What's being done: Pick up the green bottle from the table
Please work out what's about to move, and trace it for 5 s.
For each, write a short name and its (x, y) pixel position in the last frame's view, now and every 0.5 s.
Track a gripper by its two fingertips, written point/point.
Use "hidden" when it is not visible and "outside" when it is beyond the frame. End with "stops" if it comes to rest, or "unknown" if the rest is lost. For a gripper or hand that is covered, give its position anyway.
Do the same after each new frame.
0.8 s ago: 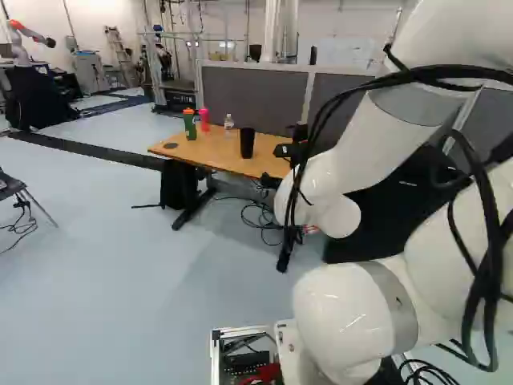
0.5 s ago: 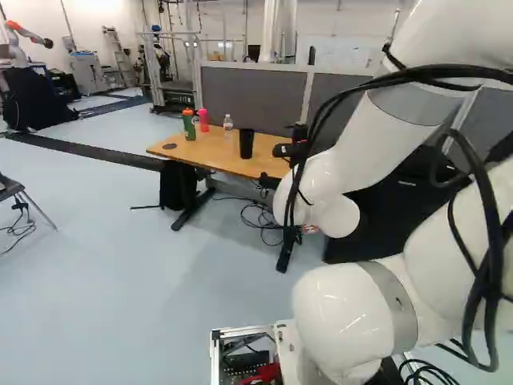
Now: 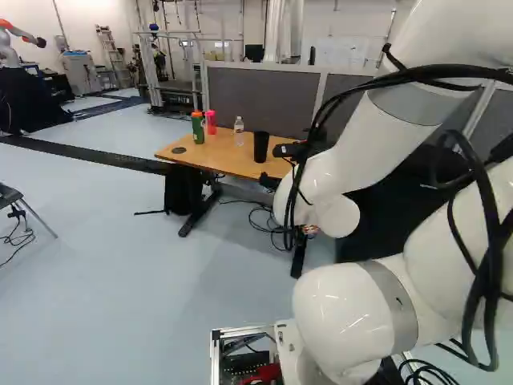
green bottle with orange cap: (198, 128) (215, 132) (233, 136) (250, 140) (258, 147) (264, 154) stops
robot's right gripper: (261, 172)/(296, 170) (261, 172)/(296, 170) (261, 172)/(296, 170) (261, 172)/(296, 170) (261, 172)/(296, 170) (261, 172)/(296, 170) (258, 168)/(292, 166) (256, 162)/(288, 161) (254, 164)/(284, 163) (253, 163)/(281, 162) (252, 158)/(279, 157)

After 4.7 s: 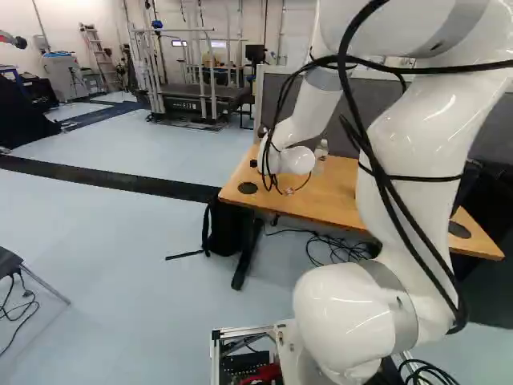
green bottle with orange cap: (266, 155) (266, 155) (266, 155) (268, 154) (269, 150) (270, 147) (270, 147) (271, 149) (273, 153) (275, 161) (278, 171)
robot's right gripper: (252, 161)/(280, 160) (252, 156)/(279, 155) (252, 152)/(278, 151) (258, 152)/(271, 151) (259, 147)/(271, 147) (260, 143)/(272, 143) (260, 142)/(273, 142) (260, 145)/(273, 145) (261, 147)/(274, 146) (263, 152)/(277, 152) (267, 161)/(282, 160)

